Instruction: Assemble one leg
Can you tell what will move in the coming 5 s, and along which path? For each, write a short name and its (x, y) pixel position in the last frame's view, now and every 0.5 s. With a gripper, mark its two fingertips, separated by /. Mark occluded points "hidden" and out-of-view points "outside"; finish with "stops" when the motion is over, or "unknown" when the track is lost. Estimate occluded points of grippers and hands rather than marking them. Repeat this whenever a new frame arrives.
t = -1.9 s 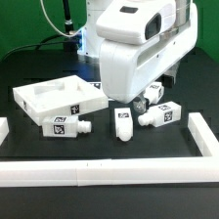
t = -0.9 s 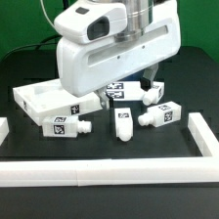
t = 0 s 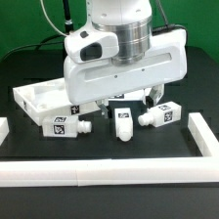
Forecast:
white table leg: (124, 124) (124, 124) (123, 124) (123, 124) (123, 111) (121, 79) (120, 75) (123, 80) (127, 87) (127, 90) (127, 91)
gripper: (111, 116)/(146, 107) (112, 117)/(149, 111) (104, 135)/(139, 129) (109, 136)/(138, 131) (114, 130)/(130, 127) (112, 84)/(128, 82) (112, 87)/(128, 85) (110, 83)/(124, 82) (123, 92)/(136, 91) (120, 98)/(133, 97) (107, 87)/(135, 85)

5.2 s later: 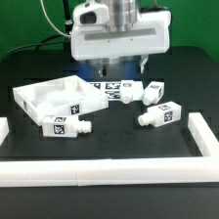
white table leg: (161, 114) (161, 114) (161, 114) (161, 114) (161, 114) (161, 115) (163, 112) (176, 98) (183, 97) (185, 97) (186, 98)
gripper: (107, 74)/(136, 71) (132, 76)/(166, 75) (136, 80)/(170, 79) (134, 94)/(167, 96) (138, 98)/(169, 102) (146, 114)/(176, 120) (154, 117)/(171, 120) (169, 100)/(182, 102) (176, 96)/(189, 98) (178, 100)/(191, 102) (160, 85)/(189, 88)

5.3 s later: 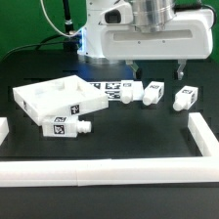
white square tabletop: (60, 99) (60, 99) (60, 99) (60, 99) (60, 99) (60, 99) (60, 99) (60, 99) (54, 95) (72, 83) (124, 114)
gripper: (142, 78)/(175, 78) (136, 80)/(169, 78) (102, 76)/(137, 72) (77, 84)/(111, 79) (38, 88)/(71, 83) (29, 95)/(61, 90) (8, 107)/(38, 102) (15, 107)/(35, 103) (17, 100)/(20, 100) (36, 75)/(39, 74) (86, 106)/(89, 106)

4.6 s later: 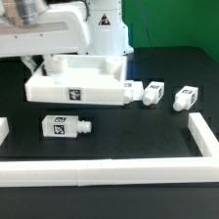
white square tabletop: (78, 80) (136, 122) (140, 126) (144, 131) (149, 135) stops
gripper: (43, 76)/(46, 76) (90, 110)/(93, 110) (89, 111)/(92, 111) (102, 128)/(105, 128) (101, 129)/(104, 129) (105, 118)/(132, 117) (108, 110)/(144, 110) (146, 85)/(177, 81) (168, 84)/(196, 81) (168, 84)/(198, 81) (182, 84)/(205, 79)

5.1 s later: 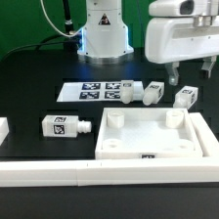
gripper: (182, 84)/(204, 79) (182, 85)/(195, 80) (204, 88)/(198, 82) (209, 94)/(188, 87) (210, 97)/(187, 90) (204, 99)/(183, 91) (203, 96)/(182, 89) (202, 98)/(182, 91) (199, 98)/(179, 91) (203, 93)/(181, 87) (198, 97)/(177, 89)

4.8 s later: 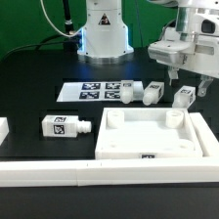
white table leg: (184, 98) (184, 98) (188, 98) (190, 98) (189, 98) (190, 97) (189, 96) (182, 97) (182, 98) stops
gripper: (199, 94)/(177, 88) (198, 104)/(176, 95) (191, 101)/(182, 97) (191, 101)/(182, 97) (188, 99)/(187, 95) (186, 99)/(190, 96) (181, 95)/(192, 94) (177, 94)/(190, 96) (176, 93)/(189, 95) (165, 89)/(197, 93) (161, 88)/(194, 93)

